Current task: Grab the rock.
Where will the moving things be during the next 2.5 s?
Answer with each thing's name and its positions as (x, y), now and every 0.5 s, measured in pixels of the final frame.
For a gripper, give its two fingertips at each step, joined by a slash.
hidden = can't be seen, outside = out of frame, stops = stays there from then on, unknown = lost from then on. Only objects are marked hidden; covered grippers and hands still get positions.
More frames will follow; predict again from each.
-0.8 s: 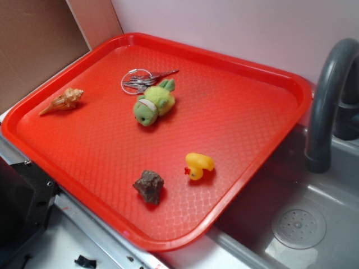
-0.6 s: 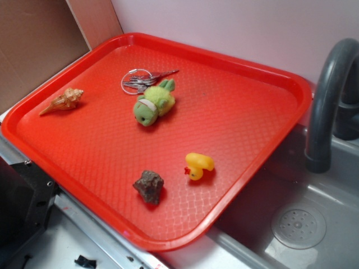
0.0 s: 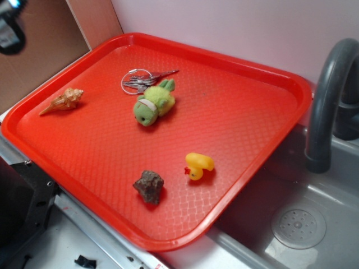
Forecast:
black robot gripper: (12, 52)/(20, 9) (55, 104)/(88, 60) (94, 161)/(126, 120) (118, 189)/(147, 150) (132, 197)/(157, 162) (144, 204)/(165, 171)

